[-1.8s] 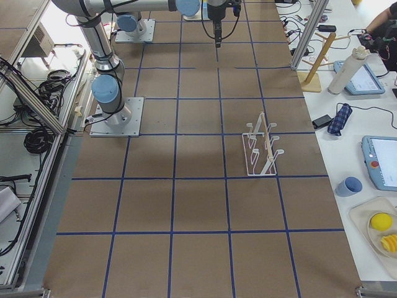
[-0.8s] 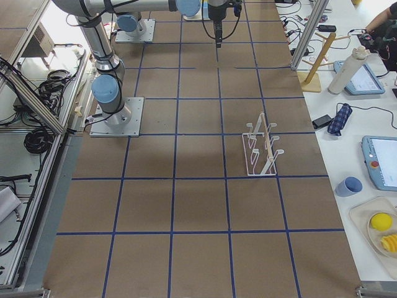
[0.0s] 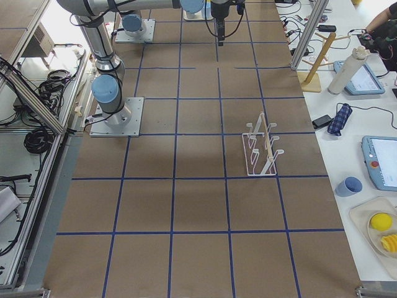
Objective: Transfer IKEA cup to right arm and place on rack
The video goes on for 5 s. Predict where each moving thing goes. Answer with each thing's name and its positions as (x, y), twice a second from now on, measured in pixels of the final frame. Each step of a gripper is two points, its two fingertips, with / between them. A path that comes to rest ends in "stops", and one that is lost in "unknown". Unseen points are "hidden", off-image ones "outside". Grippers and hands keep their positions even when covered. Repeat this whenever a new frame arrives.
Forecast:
robot's left gripper: outside outside outside outside outside/(206, 1) outside/(206, 4) (210, 2)/(207, 7) (209, 6)/(207, 8) (210, 4)/(209, 4) outside outside
robot's right gripper: (219, 34)/(221, 46) (219, 34)/(220, 46) (219, 33)/(220, 46) (219, 33)/(220, 45) (218, 32)/(220, 44) (218, 31)/(219, 43) (219, 32)/(220, 44) (219, 32)/(220, 44) (219, 32)/(220, 44) (221, 34)/(222, 47) (224, 50)/(227, 64)

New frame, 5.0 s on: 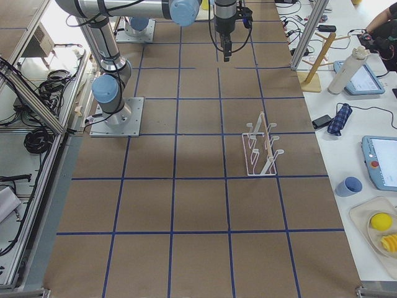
robot's left gripper: outside outside outside (209, 6)/(209, 5) (208, 7)/(208, 6) (206, 10)/(206, 10) (204, 12)/(204, 12) stops
robot's right gripper: (224, 48)/(227, 62) (222, 70)/(226, 88) (217, 71)/(216, 92) (214, 54)/(207, 74) (216, 38)/(205, 56) (219, 27)/(204, 41) (218, 20)/(200, 30) (218, 15)/(200, 23) (217, 11)/(199, 19) (214, 7)/(197, 16) (213, 7)/(197, 15)

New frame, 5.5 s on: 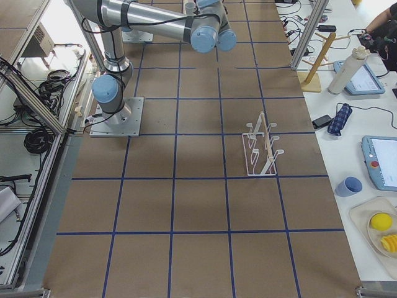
light blue cup: hidden hidden hidden hidden (210, 46) (221, 65) (233, 88) (245, 110) (248, 118) (249, 123) (249, 128)
robot's left gripper: (202, 12)/(202, 12) (200, 16)/(204, 8) (200, 16)/(208, 2) (199, 13)/(206, 2) (202, 11)/(205, 11) outside outside outside stops
robot's right gripper: (213, 8)/(200, 14) (214, 7)/(202, 13) (217, 8)/(205, 15) (218, 18)/(208, 27) (218, 36)/(211, 47) (228, 63)/(224, 73) (243, 84)/(244, 93) (249, 101)/(251, 111) (252, 114)/(254, 124) (253, 118)/(255, 128) (253, 117)/(256, 128)

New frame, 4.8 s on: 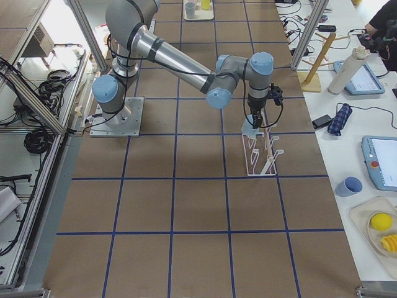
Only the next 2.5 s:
robot's right gripper: (253, 118)/(256, 128) (253, 111)/(257, 126) (249, 90)/(254, 104) (233, 55)/(237, 68) (215, 36)/(218, 48) (217, 33)/(219, 45)

